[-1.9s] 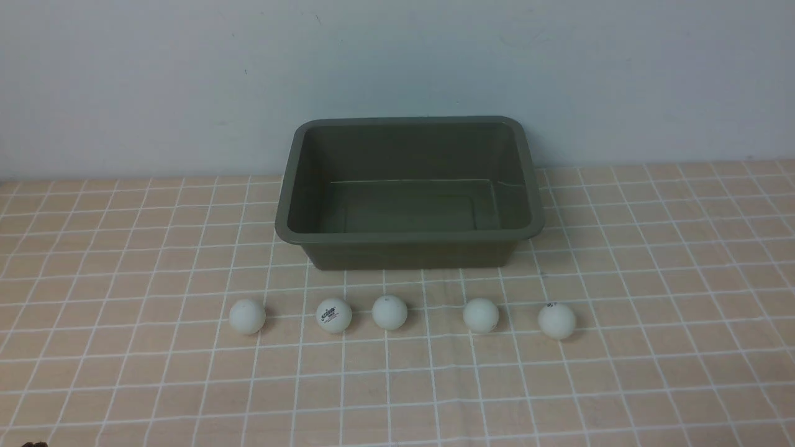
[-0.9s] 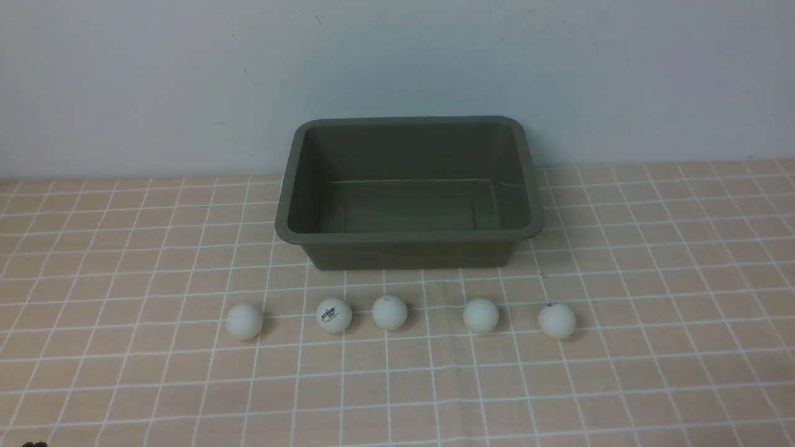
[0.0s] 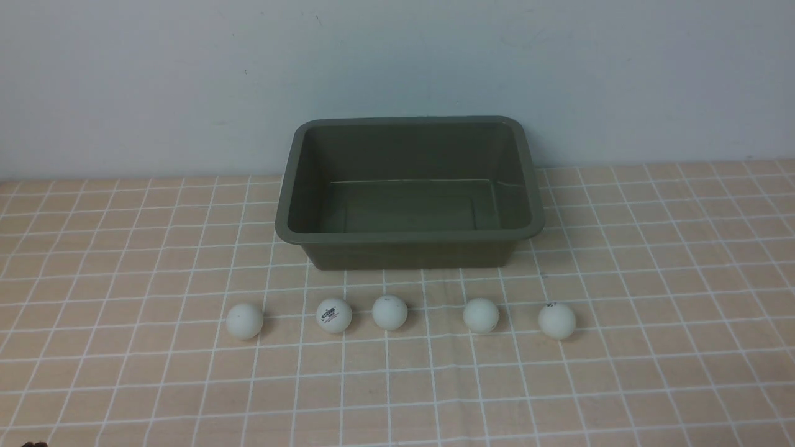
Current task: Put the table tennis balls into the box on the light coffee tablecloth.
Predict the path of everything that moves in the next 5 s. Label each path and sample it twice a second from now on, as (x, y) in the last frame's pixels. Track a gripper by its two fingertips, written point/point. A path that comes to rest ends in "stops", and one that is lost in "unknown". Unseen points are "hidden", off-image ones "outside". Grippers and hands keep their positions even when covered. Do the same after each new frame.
robot's left gripper: outside outside outside outside outside outside outside outside (49, 425)/(53, 424) (50, 416)/(52, 415) (50, 416)/(52, 415)

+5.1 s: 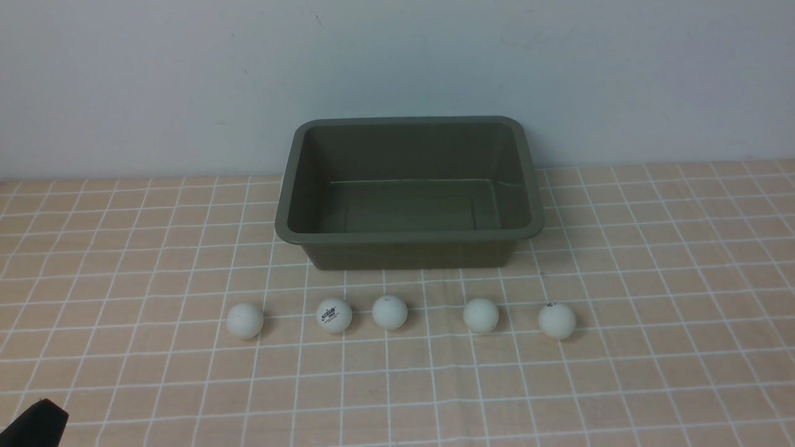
robot's left gripper: (50, 416)/(52, 415) (51, 417)/(54, 416) (48, 419)/(59, 415) (68, 407)/(100, 407) (78, 391)/(121, 400) (44, 383)/(90, 399) (30, 400)/(78, 417) (73, 410)/(115, 423) (84, 385)/(125, 399) (83, 377)/(124, 390) (83, 377)/(124, 390)
robot's right gripper: outside outside outside outside outside outside (731, 394)/(752, 369) (659, 352)/(686, 319) (628, 271)/(653, 250) (559, 299)/(587, 285) (547, 310)/(575, 298)

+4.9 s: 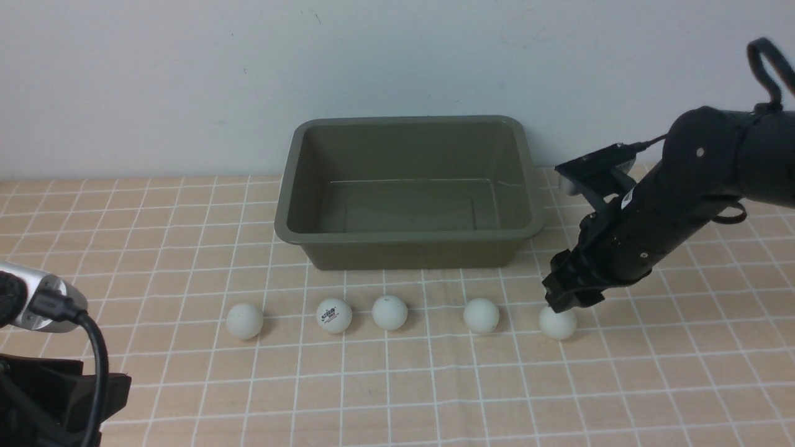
white table tennis ball: (558, 320) (558, 320) (558, 320) hidden hidden (480, 170) (484, 237) (482, 222) (477, 194) (481, 192) (484, 190)
robot's right gripper: (549, 307)/(577, 295) (544, 322)/(572, 310) (536, 324)/(567, 309) (536, 341)/(561, 327) (547, 221)/(571, 204) (464, 188)/(486, 176) (477, 158)/(509, 137) (524, 60)/(528, 59) (563, 150)/(563, 150) (521, 277)/(521, 277) (494, 298)/(496, 296)

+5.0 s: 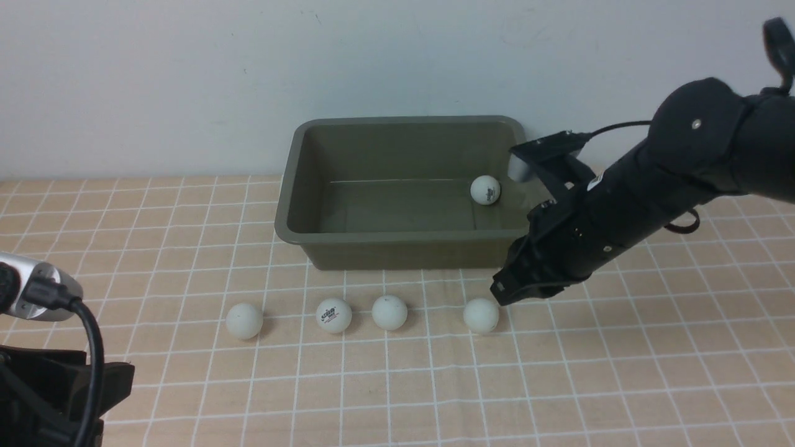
white table tennis ball: (484, 190) (482, 202) (483, 213) (482, 211) stops
white table tennis ball: (481, 315) (481, 315) (481, 315) hidden hidden hidden hidden hidden (451, 183) (437, 240) (440, 240)
robot's left gripper: (87, 367)/(128, 379) (88, 367)/(129, 378) (88, 367)/(129, 378) (92, 370)/(132, 381) (92, 371)/(133, 383) (92, 371)/(133, 383) (92, 371)/(133, 383) (92, 371)/(133, 383) (94, 378)/(134, 389) (94, 378)/(134, 389) (96, 344)/(136, 355)
robot's right gripper: (494, 298)/(496, 296) (481, 305)/(484, 303) (465, 287)/(480, 274) (468, 308)/(498, 292) (467, 327)/(496, 311) (466, 326)/(493, 310) (491, 313)/(517, 294) (476, 211)/(503, 193) (444, 176)/(470, 158) (468, 58)/(507, 37) outside

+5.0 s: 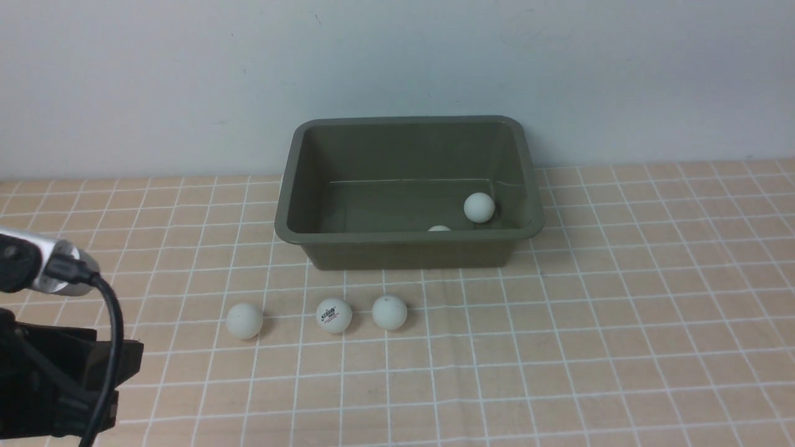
white table tennis ball: (245, 320) (245, 320) (245, 320) (245, 320) (248, 322) (283, 231) (320, 211) (355, 202) (391, 190) (427, 181) (462, 176)
robot's left gripper: (96, 344)/(136, 355) (180, 299)/(209, 304) (203, 282)/(238, 290) (236, 301)/(270, 315) (235, 317)/(261, 327) (264, 227)/(290, 236) (309, 187)/(332, 197) (275, 99)/(310, 100) (236, 112)/(257, 110) (237, 304)/(262, 310) (280, 304)/(317, 314)

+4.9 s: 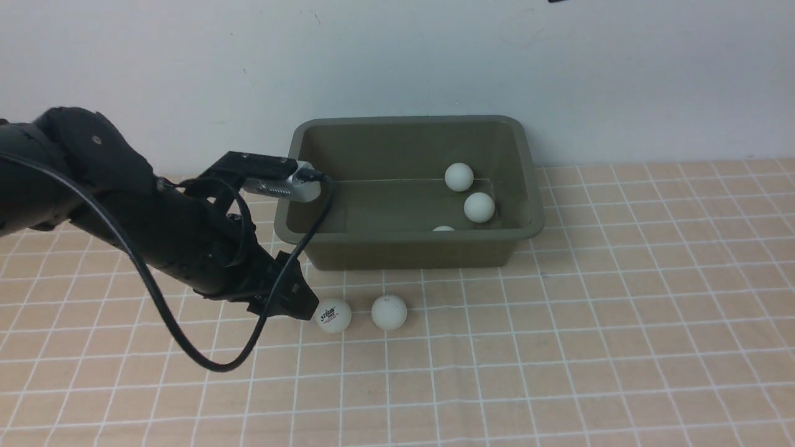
white table tennis ball: (458, 176) (475, 176) (482, 176) stops
white table tennis ball with logo: (333, 315) (333, 315) hidden hidden hidden (399, 228) hidden hidden hidden (421, 209) hidden
white table tennis ball: (389, 312) (389, 312) (389, 312) (389, 312) (389, 312) (389, 312) (389, 312) (389, 312) (389, 312) (388, 314) (411, 263)
robot's left gripper: (275, 298)/(312, 309) (320, 292)/(356, 311) (321, 307)/(357, 326) (350, 277)/(372, 294) (376, 181)/(398, 196) (356, 94)/(390, 111) (331, 138)/(351, 138) (349, 326)/(368, 334) (360, 311)/(398, 329) (386, 308)/(423, 320) (373, 304)/(403, 319)
robot's right gripper: outside outside outside outside outside (547, 12)/(547, 12) stops

